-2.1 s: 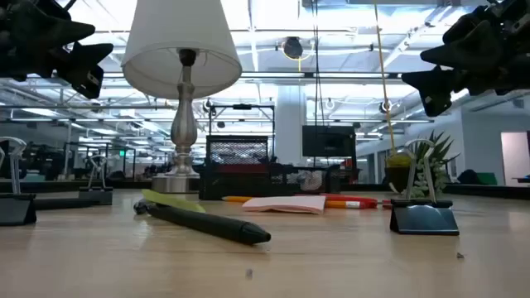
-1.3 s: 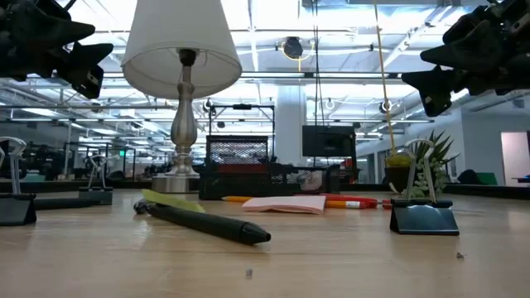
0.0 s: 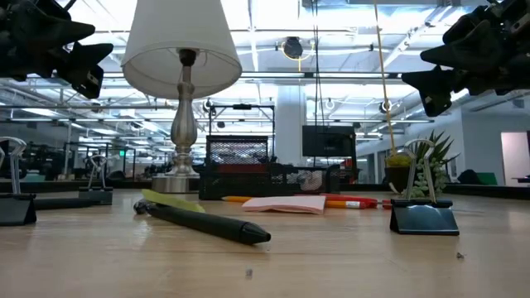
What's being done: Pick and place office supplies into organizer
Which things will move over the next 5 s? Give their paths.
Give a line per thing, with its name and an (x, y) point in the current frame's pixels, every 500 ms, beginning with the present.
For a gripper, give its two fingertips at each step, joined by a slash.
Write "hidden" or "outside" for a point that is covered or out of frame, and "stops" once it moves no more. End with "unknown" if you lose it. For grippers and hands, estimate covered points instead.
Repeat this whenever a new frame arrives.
red-handled scissors: (374, 203) (374, 203) (374, 203) (374, 203) (374, 203) (374, 203) (374, 203) (374, 203) (373, 202) (365, 198) (350, 196)
yellow pencil: (294, 202) (294, 202) (294, 202) (294, 202) (294, 202) (294, 202) (294, 202) (295, 201) (296, 201) (291, 201) (278, 197)
pink sticky note pad: (286, 204) (286, 204) (286, 204) (286, 204) (286, 204) (286, 204) (286, 204) (281, 206) (277, 207) (276, 207) (270, 207)
robot's right gripper: (422, 73)/(406, 91) (419, 67)/(403, 85) (418, 63)/(404, 87) (411, 76)/(402, 100) (320, 104)/(324, 117) (296, 152)/(306, 153) (293, 161)/(302, 162) (292, 198)/(301, 194) (293, 203)/(301, 199) (294, 205)/(298, 204) (279, 200)/(282, 200)

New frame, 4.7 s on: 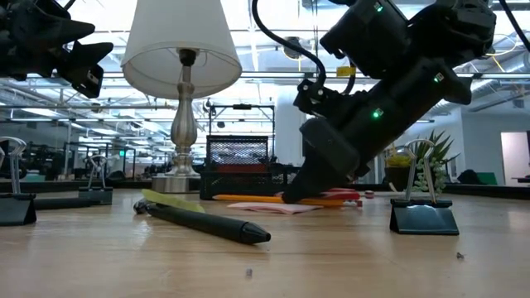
red-handled scissors: (359, 195) (344, 197) stops
yellow pencil: (287, 200) (272, 195) (275, 197) (277, 199) (280, 201) (280, 200) (279, 199) (279, 199) (285, 199) (292, 200) (289, 201)
pink sticky note pad: (276, 207) (267, 207) (267, 208) (267, 209) (267, 211) (266, 210) (265, 209) (265, 209) (264, 209) (262, 209) (259, 209)
robot's right gripper: (289, 204)/(292, 203) (273, 192)/(275, 192) (271, 189)/(273, 190) (277, 198)/(280, 198) (281, 202)/(285, 202) (273, 194)/(278, 194) (275, 171)/(278, 171) (301, 193)/(301, 190) (304, 195)/(303, 192) (302, 193)/(301, 187) (296, 219)/(295, 211)

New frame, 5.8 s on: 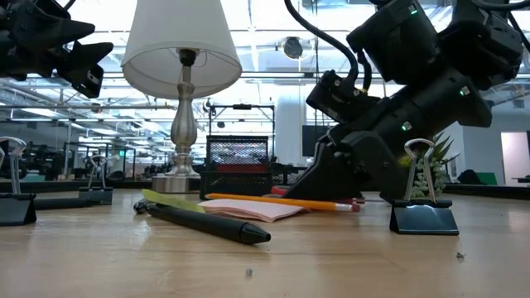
red-handled scissors: (338, 197) (323, 169) (284, 108) (259, 66) (233, 66) (218, 88) (215, 114) (215, 132) (216, 138) stops
yellow pencil: (284, 202) (292, 206) stops
robot's right gripper: (293, 215)/(293, 214) (277, 164)/(278, 164) (240, 73)/(241, 75) (236, 19)/(236, 21) (213, 29)/(214, 31) (192, 64)/(193, 65) (196, 78)/(197, 80) (196, 95)/(198, 97) (190, 90)/(192, 92) (163, 82)/(166, 84) (204, 73)/(205, 76)

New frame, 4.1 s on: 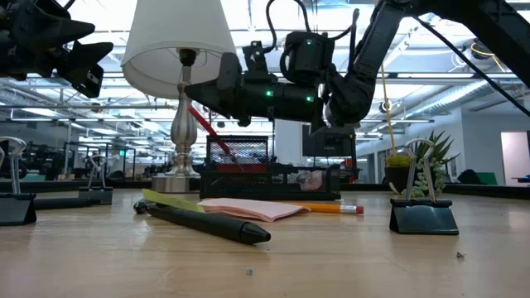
robot's right gripper: (187, 88)/(189, 90) (160, 83)/(163, 84) (226, 46)/(226, 52) (343, 96)/(337, 102) (396, 100)/(377, 114) (430, 151)/(408, 159) (434, 181)/(407, 184) (414, 152)/(389, 163) (413, 153)/(390, 162) (406, 155)/(395, 159) (405, 158)/(404, 159)

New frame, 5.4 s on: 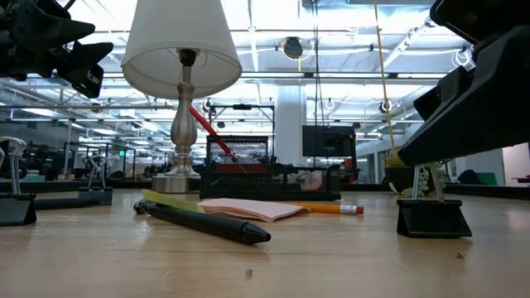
black binder clip: (431, 202) (431, 202) (431, 202) (431, 202) (408, 192) (339, 161) (271, 139) (251, 139) (250, 147) (246, 159) (241, 171)
robot's right gripper: (405, 159)/(405, 159) (405, 159)/(404, 159) (406, 159)/(404, 159) (406, 159)/(404, 160) (401, 159)/(399, 160) (330, 120)/(329, 120) (253, 106)/(253, 106) (249, 120)/(250, 120) (247, 134)/(248, 134) (246, 142)/(247, 142) (234, 103)/(237, 105)

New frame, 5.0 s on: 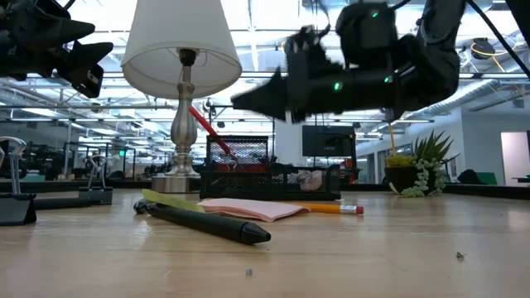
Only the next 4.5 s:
robot's right gripper: (233, 97)/(235, 100) (240, 19)/(238, 29) outside outside outside outside/(262, 1) outside/(262, 4) (267, 2)/(263, 16) (276, 144)/(277, 145) (326, 164)/(326, 163)

